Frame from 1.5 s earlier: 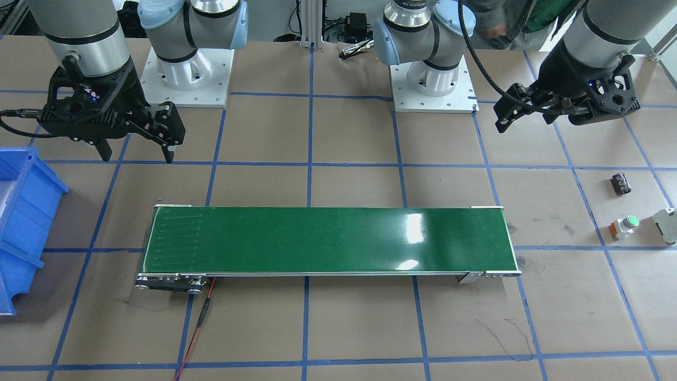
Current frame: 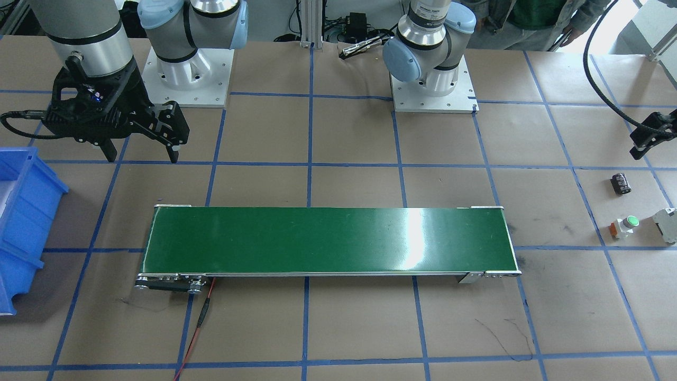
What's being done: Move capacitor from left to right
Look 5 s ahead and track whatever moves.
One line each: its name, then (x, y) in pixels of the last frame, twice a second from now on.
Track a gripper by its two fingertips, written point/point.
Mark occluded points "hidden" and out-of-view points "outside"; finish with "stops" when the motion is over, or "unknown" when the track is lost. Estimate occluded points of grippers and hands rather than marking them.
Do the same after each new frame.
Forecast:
black cylindrical capacitor: (621, 184) (621, 184) (621, 184) (621, 184) (621, 184) (621, 184) (621, 184) (621, 184) (623, 175) (626, 165) (622, 157)
robot's left gripper: outside/(635, 156) (675, 144)/(635, 145) outside/(646, 150) (663, 170)/(631, 170) (649, 180)/(622, 180) (642, 184)/(616, 183) (637, 186)/(612, 185) (632, 187)/(612, 187) (627, 187)/(616, 187) (649, 165)/(637, 167) (623, 162)/(610, 164)

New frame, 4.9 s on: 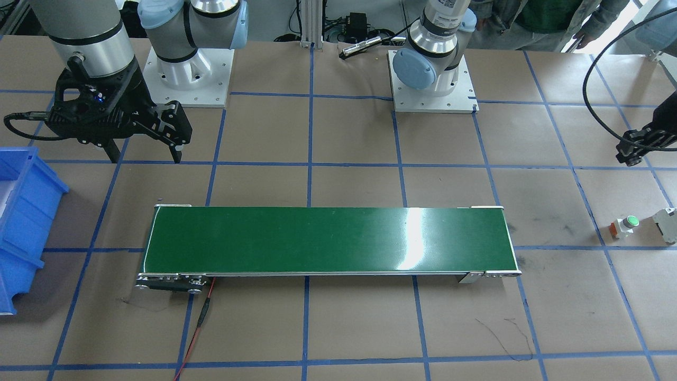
black cylindrical capacitor: (628, 156) (585, 168) (542, 180) (506, 190) (490, 204) (473, 218) (462, 229) (459, 234) (457, 240) (451, 244) (435, 245)
robot's left gripper: (632, 158)/(620, 161) (569, 181)/(556, 185) (539, 185)/(525, 189) (513, 192)/(499, 196) (501, 212)/(487, 214) (491, 232)/(476, 233) (474, 238)/(460, 237) (472, 243)/(457, 243) (471, 245)/(457, 245) (482, 247)/(449, 246) (507, 246)/(462, 246)

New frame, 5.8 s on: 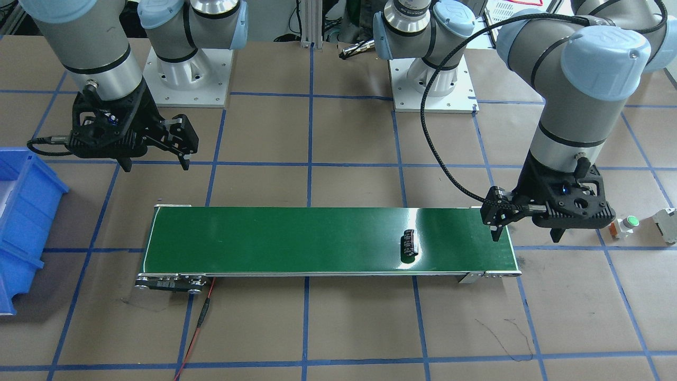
black cylindrical capacitor: (408, 246) (390, 245) (372, 244) (355, 243) (339, 243) (322, 243) (305, 243) (288, 243) (272, 243) (255, 243) (238, 244)
robot's left gripper: (551, 239)/(496, 239) (588, 207)/(528, 214) (553, 194)/(499, 199) (518, 187)/(468, 189) (509, 175)/(461, 176) (518, 171)/(470, 174) (512, 157)/(465, 160) stops
robot's right gripper: (184, 166)/(131, 167) (201, 187)/(153, 189) (215, 210)/(171, 213) (221, 225)/(179, 228) (227, 230)/(187, 232) (238, 230)/(199, 233) (239, 226)/(202, 229) (242, 226)/(205, 229) (241, 226)/(206, 229) (242, 227)/(206, 230) (242, 233)/(206, 236)

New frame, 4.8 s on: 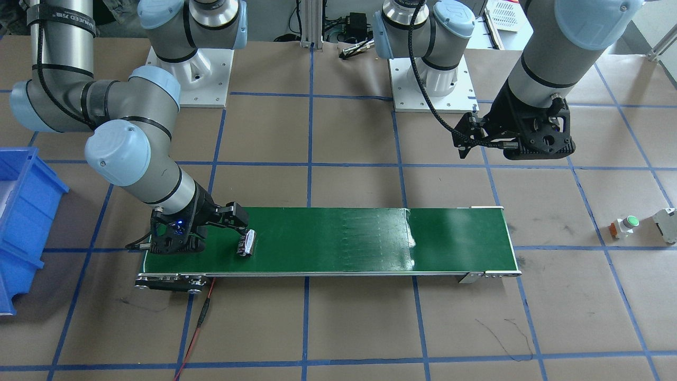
black cylindrical capacitor: (245, 243) (228, 244) (209, 242) (191, 238) (149, 229) (50, 208) hidden hidden (1, 202) hidden hidden
robot's right gripper: (242, 229)/(207, 232) (242, 239)/(206, 241) (236, 242)/(210, 242) (225, 232)/(211, 232) (165, 225)/(148, 225) (63, 205)/(43, 205) outside outside outside (11, 218)/outside (2, 228)/outside

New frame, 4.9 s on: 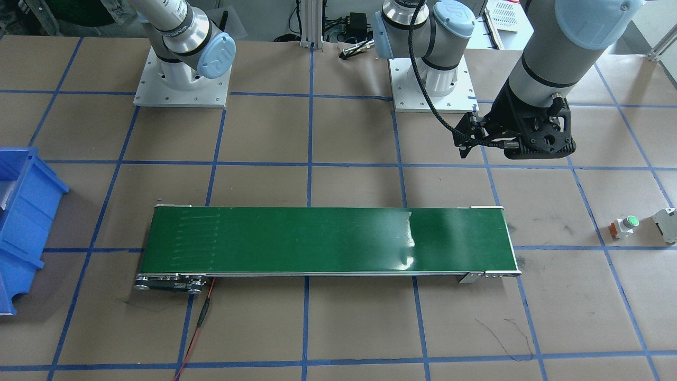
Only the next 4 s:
robot's right gripper: (4, 227)/outside outside outside outside outside (81, 139)/(23, 132) (134, 138)/(78, 133) (158, 137)/(102, 133) (162, 137)/(106, 132)

